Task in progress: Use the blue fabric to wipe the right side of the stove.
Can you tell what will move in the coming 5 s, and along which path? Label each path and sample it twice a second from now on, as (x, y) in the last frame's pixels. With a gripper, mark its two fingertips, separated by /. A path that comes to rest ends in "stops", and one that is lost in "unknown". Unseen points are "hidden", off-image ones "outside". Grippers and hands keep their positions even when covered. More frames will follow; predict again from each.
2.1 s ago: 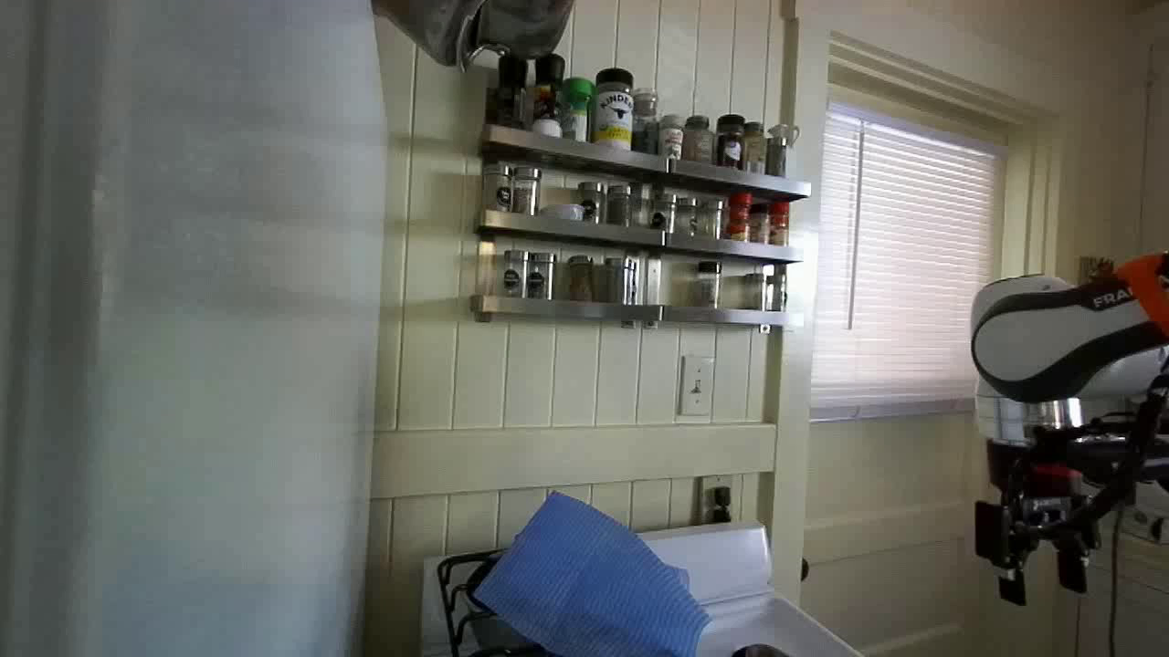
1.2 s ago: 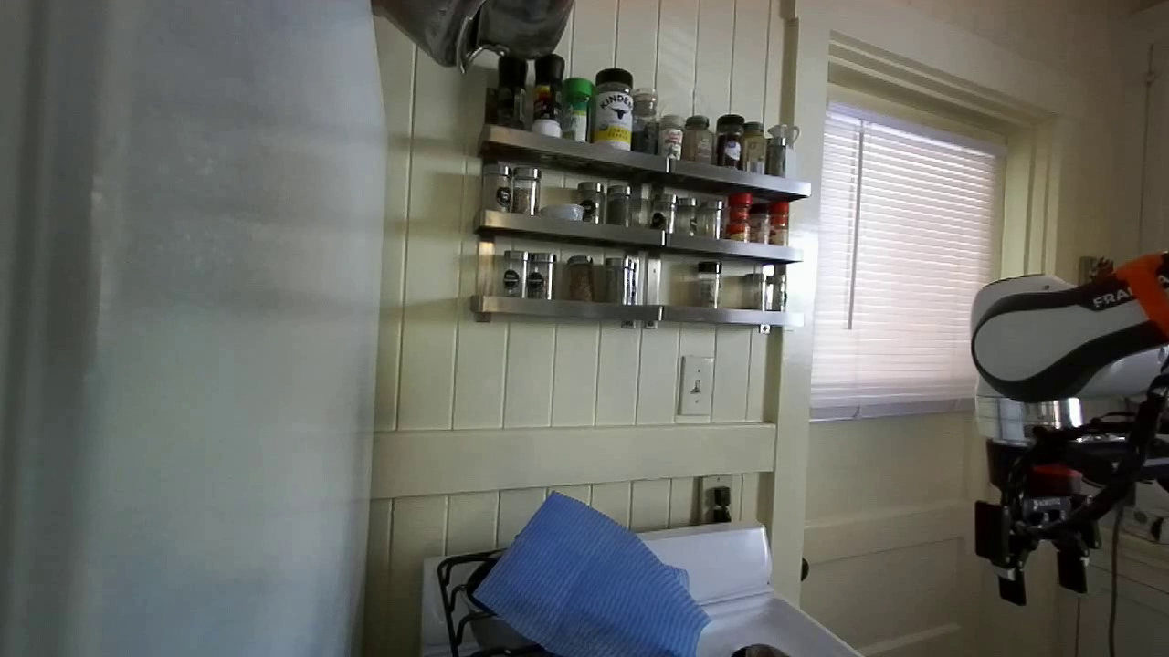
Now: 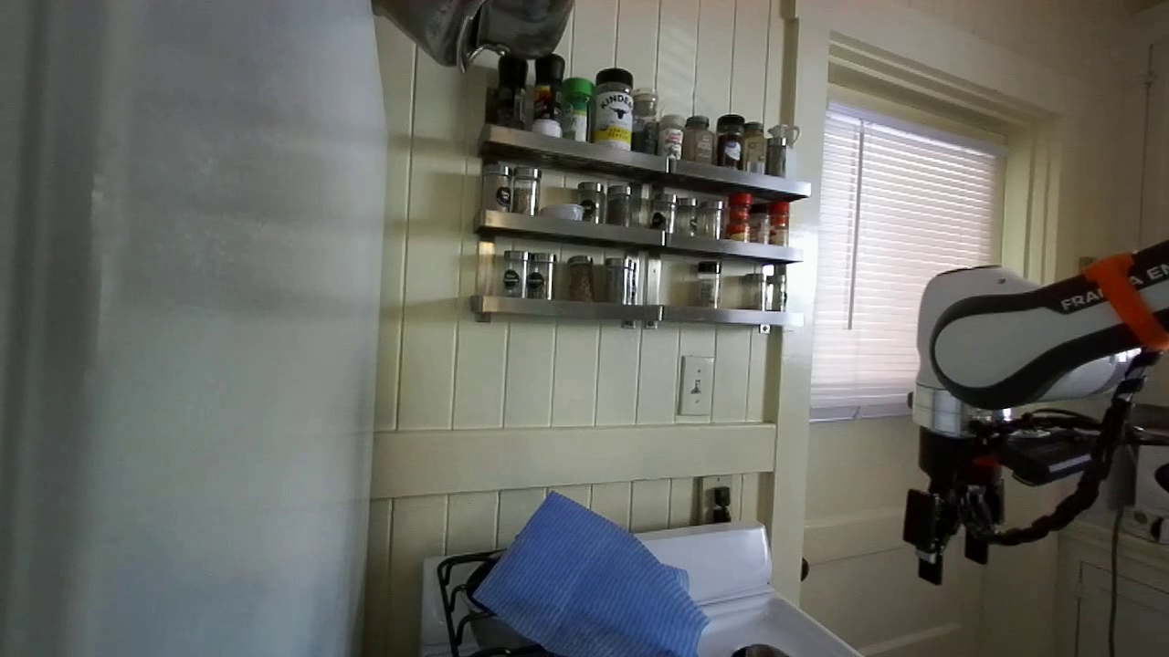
blue cloth: (594, 586) (594, 586) (594, 586) (594, 586) (594, 586) (594, 586) (594, 586) (591, 588) (595, 576) (614, 536) (665, 522)
gripper: (973, 560)/(932, 580) (850, 532)/(825, 567) (769, 484)/(748, 515) (752, 479)/(730, 508) (651, 485)/(627, 506) (592, 511)/(574, 530) (564, 538)/(553, 550) (553, 551)/(547, 555) (553, 528)/(553, 528) (577, 468)/(577, 468) (653, 432)/(653, 433)

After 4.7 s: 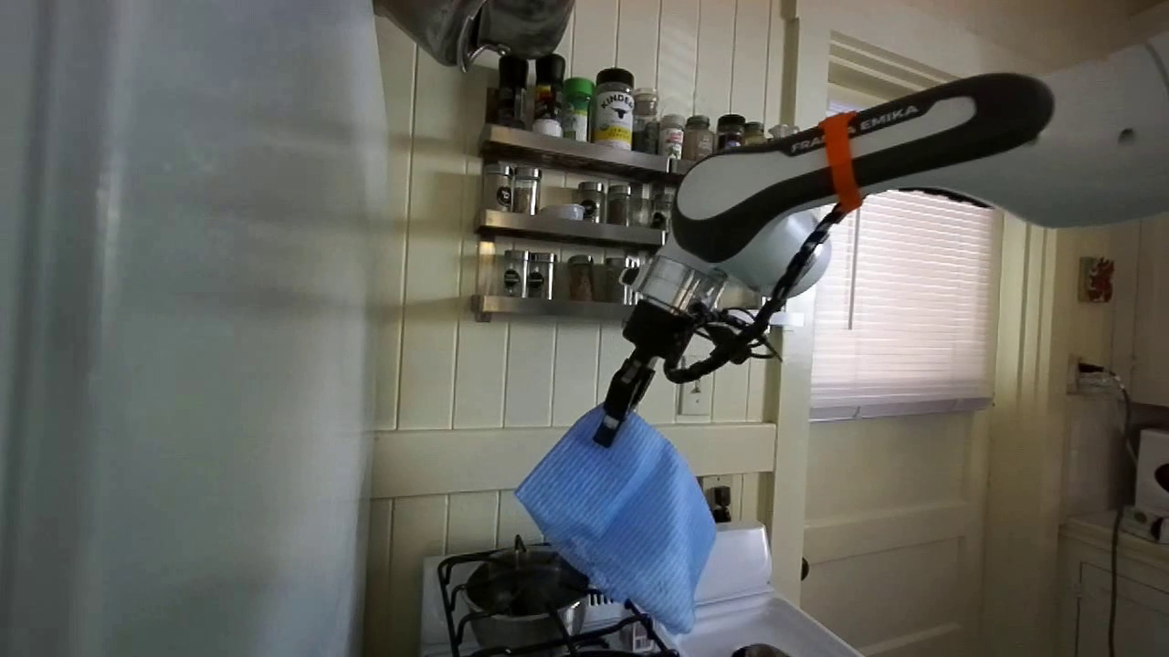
blue cloth: (625, 513) (700, 529) (775, 546) (831, 577) (848, 637) (833, 655) (814, 655) (809, 655) (805, 654) stops
gripper: (603, 444)/(603, 444) (708, 440)/(707, 440) (751, 454)/(751, 454) (805, 490)/(804, 490) (820, 554)/(819, 554) (796, 628)/(795, 628) outside outside (743, 583)/(723, 586) (771, 518)/(771, 518) (808, 527)/(796, 528)

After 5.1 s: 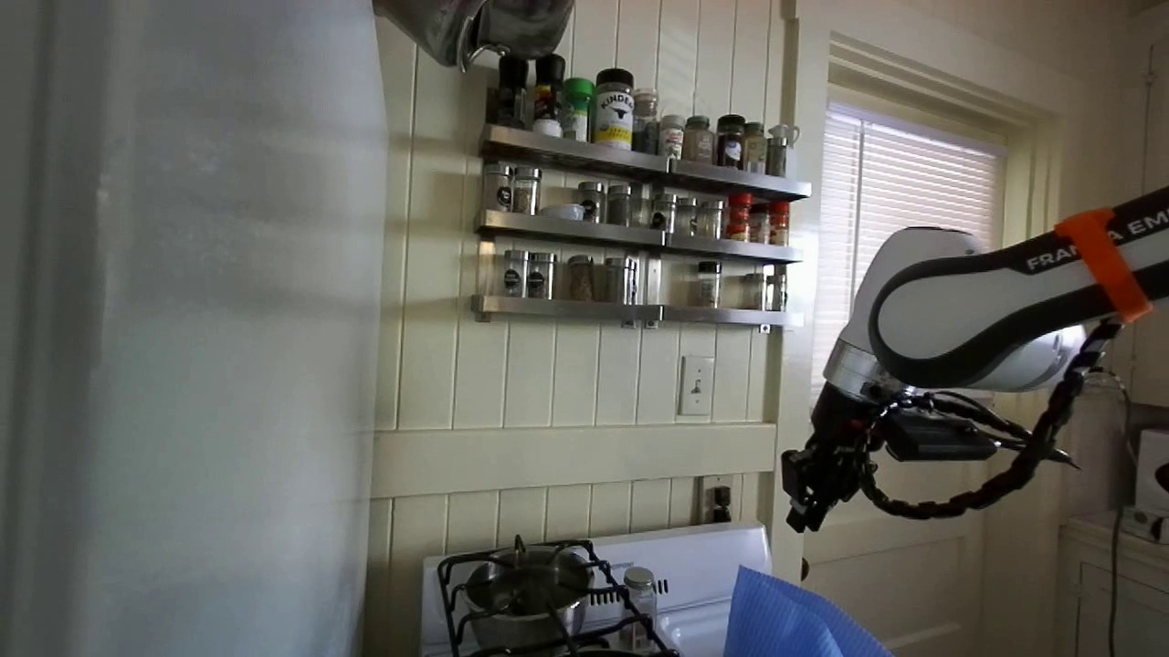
blue cloth: (802, 650) (802, 650) (802, 650) (801, 650) (801, 651) (800, 652) (800, 652) (800, 652) (799, 651) (795, 649) (765, 632)
gripper: (808, 526)/(795, 528) (827, 536)/(790, 540) (809, 562)/(765, 571) (799, 580)/(762, 593) (786, 579)/(755, 593) (790, 558)/(775, 575) (794, 580)/(781, 599) (791, 581)/(779, 602) (775, 605)/(764, 629) (762, 629)/(757, 640) (729, 609)/(728, 610)

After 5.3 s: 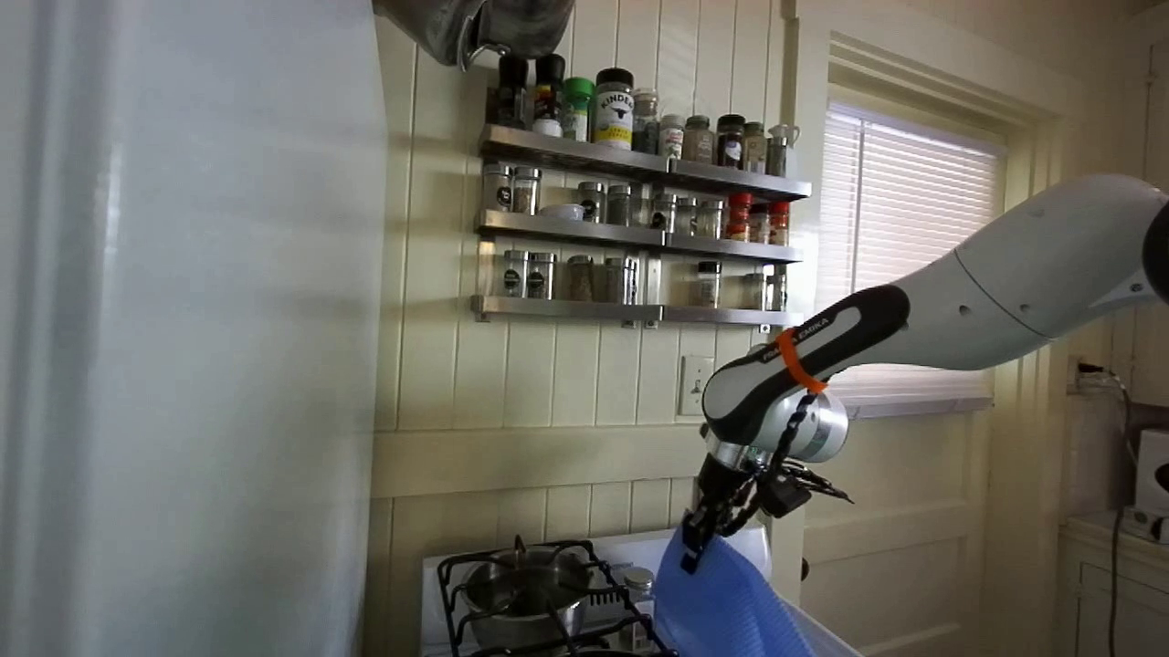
blue cloth: (727, 611) (710, 608) (709, 618) (714, 641) (719, 654) (721, 655) (727, 650) (739, 643) (754, 641) (771, 645) (753, 655)
gripper: (688, 569)/(687, 570) (671, 554)/(671, 555) (666, 559)/(665, 560) (685, 621)/(684, 621) outside outside (709, 653)/(708, 653) (739, 641)/(738, 641) (778, 645)/(777, 645) outside outside

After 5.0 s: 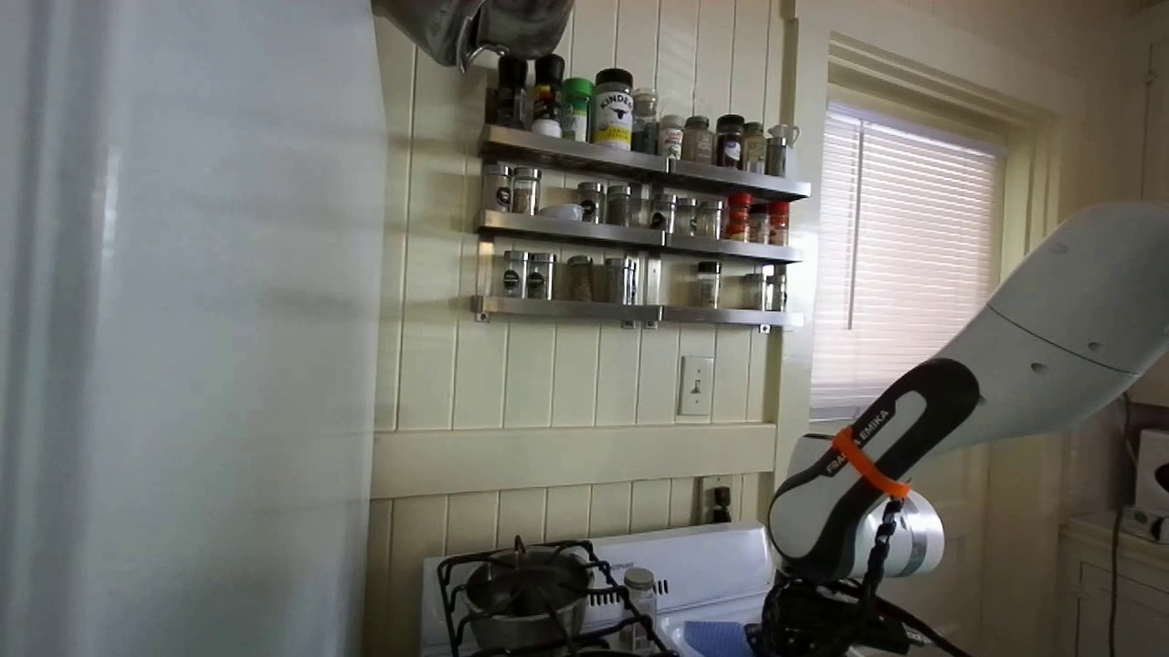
blue cloth: (753, 655) (730, 654) (708, 650) (714, 651) (721, 652) (721, 654) (720, 655) (720, 655) hidden hidden hidden
gripper: outside outside outside (722, 653)/(721, 653) outside (735, 655)/(735, 655) (689, 654)/(688, 654) outside outside outside outside

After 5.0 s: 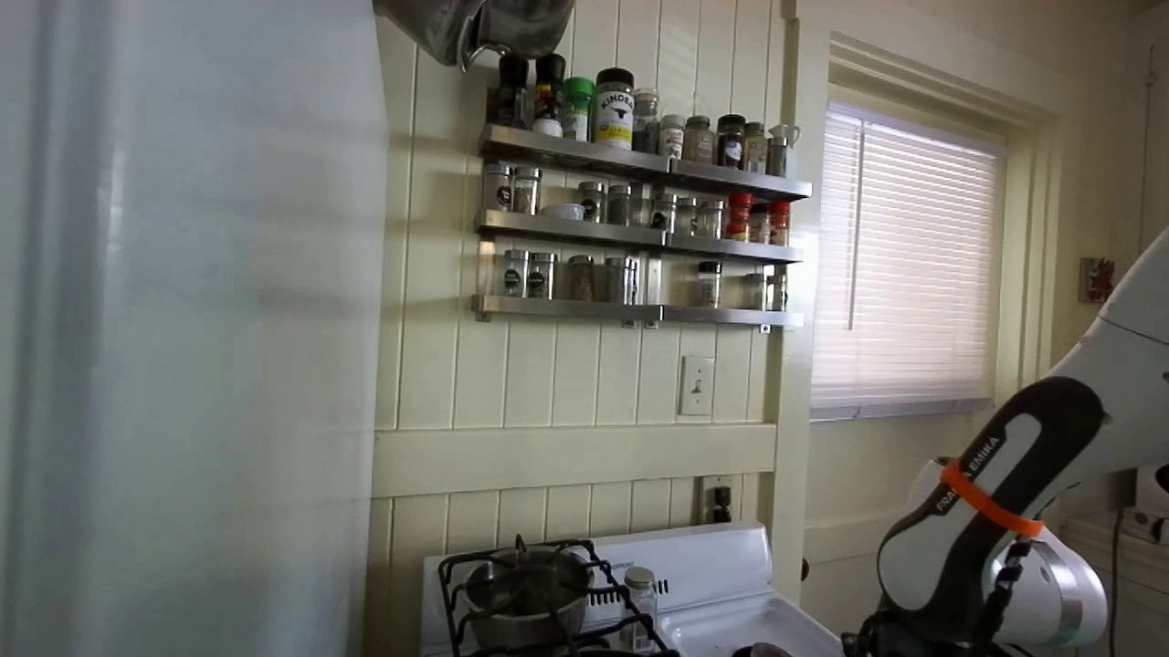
blue cloth: hidden (837, 655) (804, 642) (771, 619) (749, 590) (657, 550) (542, 516) (510, 528) (556, 566) (563, 559) (567, 578)
gripper: outside outside (804, 606)/(802, 606) (740, 576)/(739, 576) (735, 566)/(734, 566) (645, 470)/(644, 470) (483, 478)/(482, 479) (518, 481)/(518, 482) (595, 544)/(593, 545) (589, 510)/(574, 523) (597, 462)/(567, 487)

